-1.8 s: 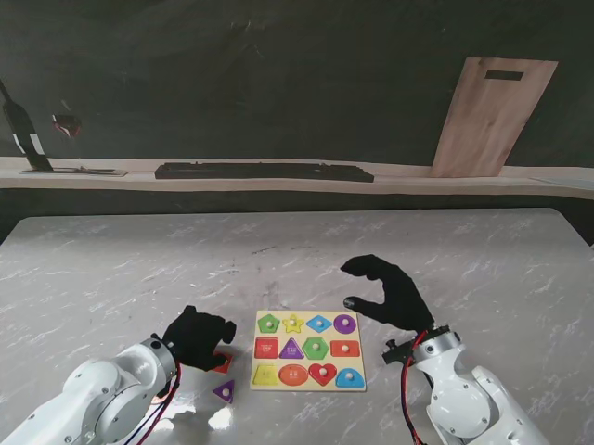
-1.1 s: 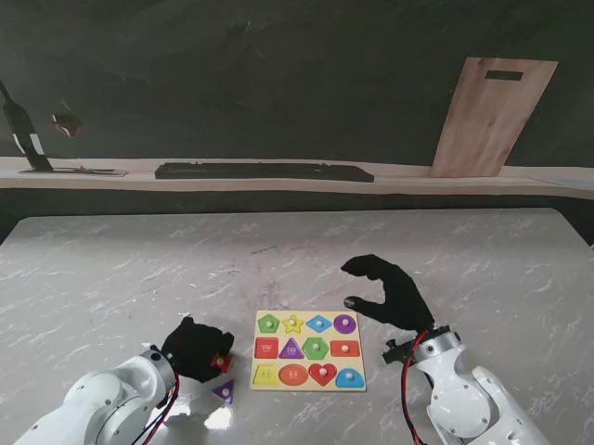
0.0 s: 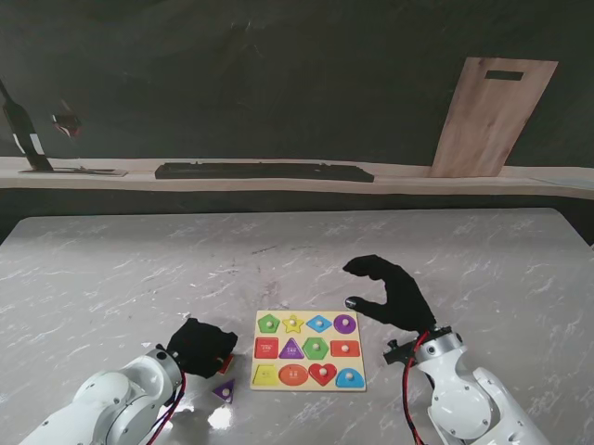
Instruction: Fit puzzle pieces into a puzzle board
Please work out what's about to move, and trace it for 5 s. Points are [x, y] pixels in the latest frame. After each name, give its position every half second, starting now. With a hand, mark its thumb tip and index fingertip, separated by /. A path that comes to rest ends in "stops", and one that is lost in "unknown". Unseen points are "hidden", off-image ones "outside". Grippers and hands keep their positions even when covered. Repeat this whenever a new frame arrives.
red square puzzle piece: [220, 362] [241, 350] [256, 346] [265, 349] stops
left hand: [220, 364]/[224, 357] [241, 353]/[245, 345] [257, 349]/[261, 341] [266, 352]/[270, 344] stops

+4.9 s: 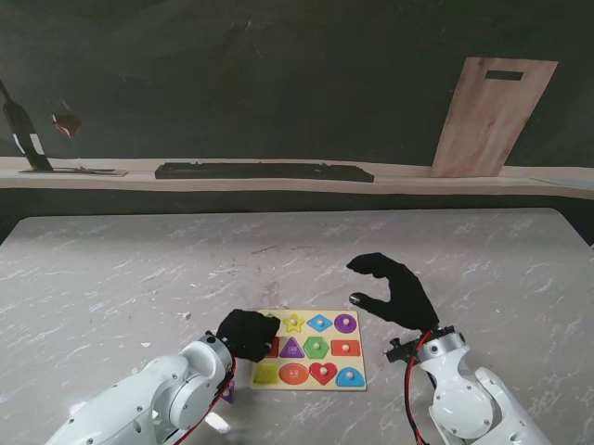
left hand: [267, 350]/[270, 341] [267, 351]/[271, 341] [266, 352]/[272, 341] [268, 357]/[274, 337] [258, 349]/[260, 323] [225, 345]/[221, 320] [175, 373]/[170, 351] [153, 398]/[151, 376] [152, 398]/[154, 378] [155, 398]/[158, 381] [157, 394]/[159, 383]
right hand: [352, 299]/[348, 266] [352, 298]/[348, 266] [353, 298]/[349, 266] [351, 300]/[347, 267] [346, 301]/[343, 269] [340, 301]/[338, 269] [334, 299]/[335, 268] stops

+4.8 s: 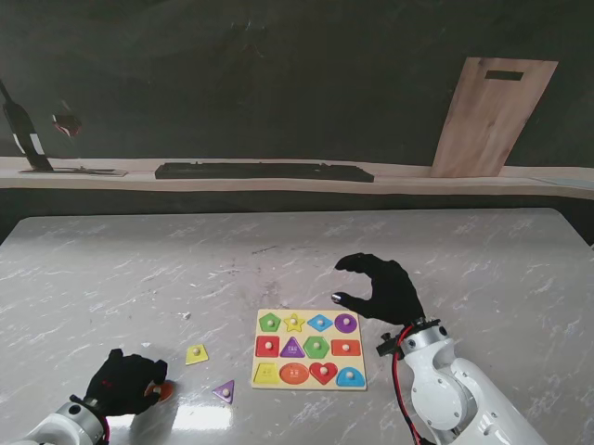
orange oval puzzle piece: [159, 392] [159, 391] [175, 373] [222, 358] [262, 356] [285, 369] [290, 372] [292, 373] stops
left hand: [157, 395]/[159, 382] [157, 393]/[159, 384] [173, 374]/[176, 365] [220, 359]/[224, 351] [261, 357]/[265, 349] [283, 369]/[287, 361] [290, 372]/[293, 365] [293, 374]/[296, 366] stops
right hand: [334, 298]/[336, 267] [335, 297]/[337, 267] [335, 297]/[337, 267] [333, 297]/[334, 268] [343, 293]/[344, 262] [350, 291]/[351, 260] [353, 291]/[353, 260] stops

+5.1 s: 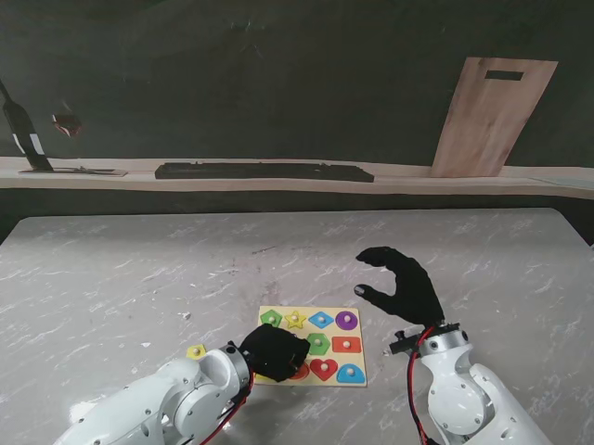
left hand: [293, 371]/[298, 363] [293, 370]/[300, 362] [293, 370]/[303, 363] [291, 375]/[302, 357] [296, 360]/[301, 335] [251, 339]/[250, 315] [202, 344]/[202, 319] [190, 352]/[194, 331] [193, 357]/[196, 339] [195, 355]/[198, 342] [196, 354]/[198, 345]
right hand: [356, 289]/[356, 258] [356, 289]/[357, 258] [357, 288]/[357, 258] [357, 289]/[358, 258] [357, 289]/[358, 258] [353, 288]/[352, 258] [346, 288]/[347, 260] [339, 286]/[341, 261] stops

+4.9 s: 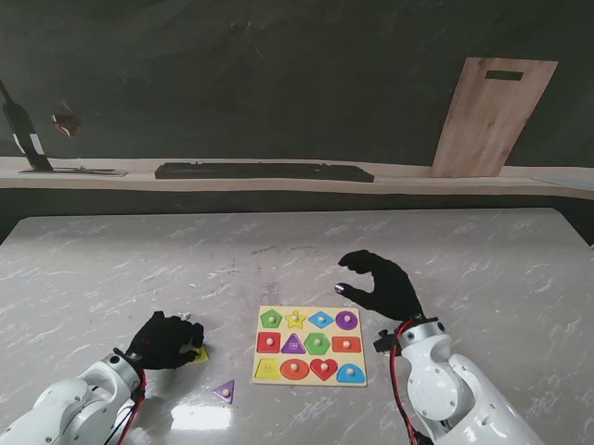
yellow trapezoid puzzle piece: [196, 354] [194, 353] [202, 350] [230, 353] [257, 355] [265, 367] stops
left hand: [196, 354]/[198, 345] [194, 352]/[197, 345] [202, 349]/[205, 341] [230, 351]/[233, 344] [257, 353]/[260, 346] [265, 365]/[269, 358] [267, 368]/[272, 360] [268, 368]/[272, 361] [267, 363]/[271, 354] [266, 350]/[267, 337] [264, 337]/[262, 319]
right hand: [336, 287]/[339, 263] [337, 287]/[341, 262] [339, 287]/[341, 262] [346, 286]/[347, 260] [354, 285]/[353, 257] [355, 286]/[355, 257] [356, 286]/[355, 256] [357, 286]/[356, 256] [357, 286]/[355, 256] [355, 287]/[352, 257] [353, 288]/[350, 258]

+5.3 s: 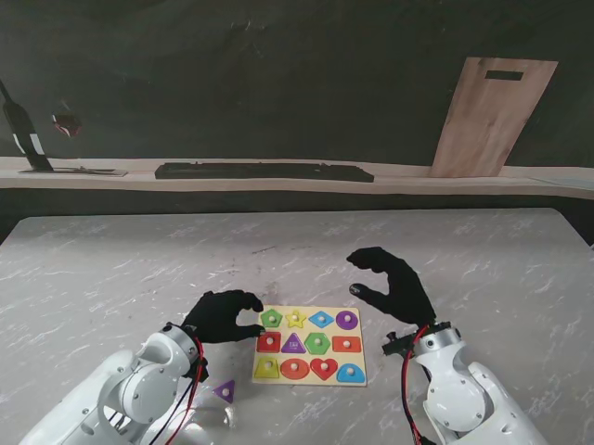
purple triangle puzzle piece: [225, 391] [225, 391] [225, 391] [225, 390] [225, 388] [225, 387] [226, 387] [227, 386] [230, 387] [232, 386] [236, 379]
left hand: [263, 330]/[260, 310] [241, 360]/[242, 342] [225, 384]/[230, 367] [223, 393]/[229, 377] [225, 391]/[230, 381] [224, 389]/[229, 381] [224, 389]/[229, 380] [226, 389]/[231, 380] [229, 390]/[232, 381] [230, 387]/[232, 379] [233, 381]/[235, 373]

